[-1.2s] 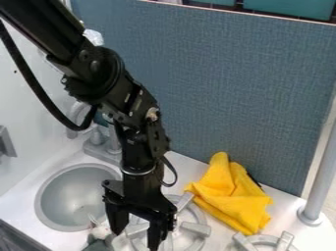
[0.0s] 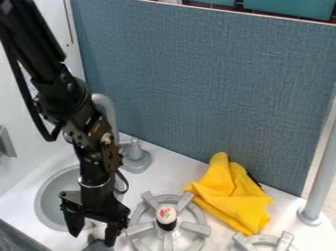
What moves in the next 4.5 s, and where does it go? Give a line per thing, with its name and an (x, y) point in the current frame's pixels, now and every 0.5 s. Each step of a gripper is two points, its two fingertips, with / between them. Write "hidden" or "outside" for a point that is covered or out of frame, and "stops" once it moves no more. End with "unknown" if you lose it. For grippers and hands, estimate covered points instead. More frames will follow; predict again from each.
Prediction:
gray plush mouse: (100, 241) (102, 242) (109, 231) (163, 207) (245, 187) (261, 210) (277, 232) (282, 243) (279, 245) (276, 248)
black robot gripper: (75, 236)/(110, 246) (87, 239)/(117, 247) (97, 229)/(122, 237) (151, 202)/(175, 211) (233, 182)/(256, 192) (246, 207)/(270, 216) (260, 232)/(283, 241) (261, 237)/(288, 247) (254, 227)/(288, 241) (248, 218)/(287, 235)

